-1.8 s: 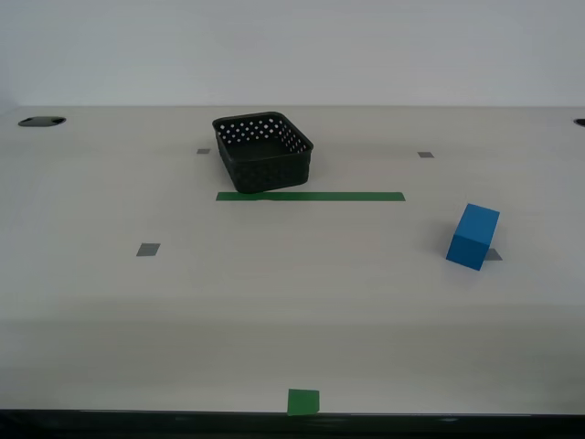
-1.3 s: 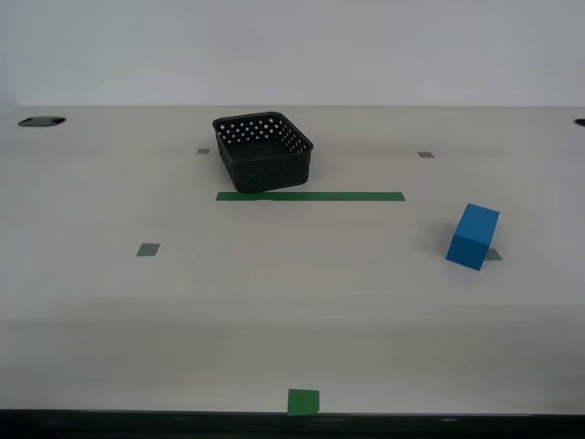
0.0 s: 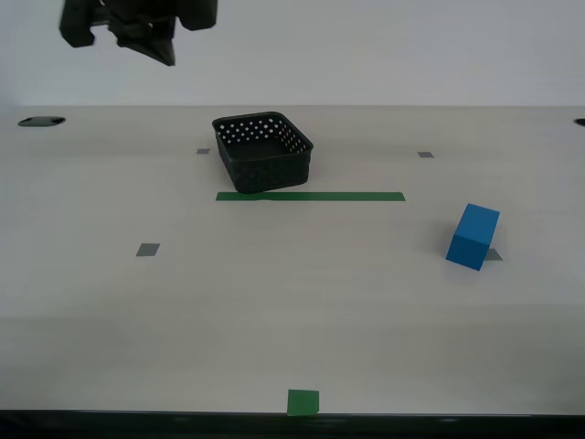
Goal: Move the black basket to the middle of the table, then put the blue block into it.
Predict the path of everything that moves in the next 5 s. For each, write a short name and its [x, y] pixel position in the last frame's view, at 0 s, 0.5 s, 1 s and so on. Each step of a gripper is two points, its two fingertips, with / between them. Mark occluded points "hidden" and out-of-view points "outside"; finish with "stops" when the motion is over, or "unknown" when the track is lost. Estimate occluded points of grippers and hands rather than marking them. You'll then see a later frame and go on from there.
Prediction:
black perforated basket: [263, 152] [263, 152] [263, 152] [263, 152] [258, 155] [282, 165] [312, 176] [320, 183] [323, 188] stops
robot's left gripper: [172, 65]/[172, 65] [213, 115]/[220, 115] [195, 133]/[229, 130] [197, 159]/[229, 154] [218, 168]/[225, 166] [249, 155]/[249, 155] [277, 182]/[277, 182] [268, 183]/[294, 179] [238, 75]/[256, 73] [186, 65]/[187, 65] [142, 47]/[142, 47]
robot's right gripper: outside outside outside outside outside outside outside outside [560, 30]/[560, 30] [540, 111]/[553, 120] [488, 132]/[542, 169]

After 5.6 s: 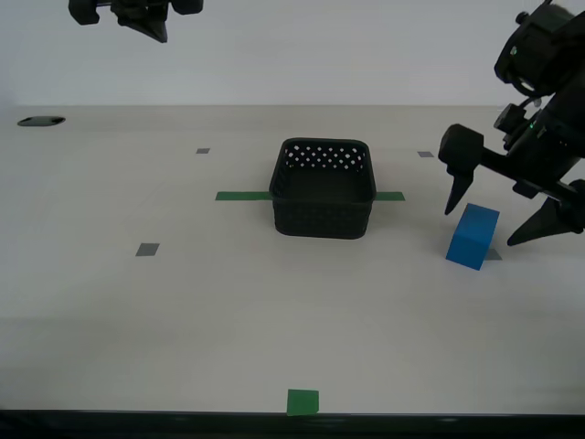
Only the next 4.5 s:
blue block: [473, 237] [449, 210] [425, 183] [384, 182] [340, 186] [303, 189] stops
robot's left gripper: [165, 42]/[165, 42] [166, 41]/[166, 41] [167, 41]/[167, 41] [167, 60]/[167, 60] stops
robot's right gripper: [447, 214]/[506, 243] [448, 232]/[476, 245] [429, 215]/[456, 227] [313, 113]/[337, 124] [300, 115]/[330, 127] [292, 115]/[343, 134] [352, 104]/[398, 123] stops

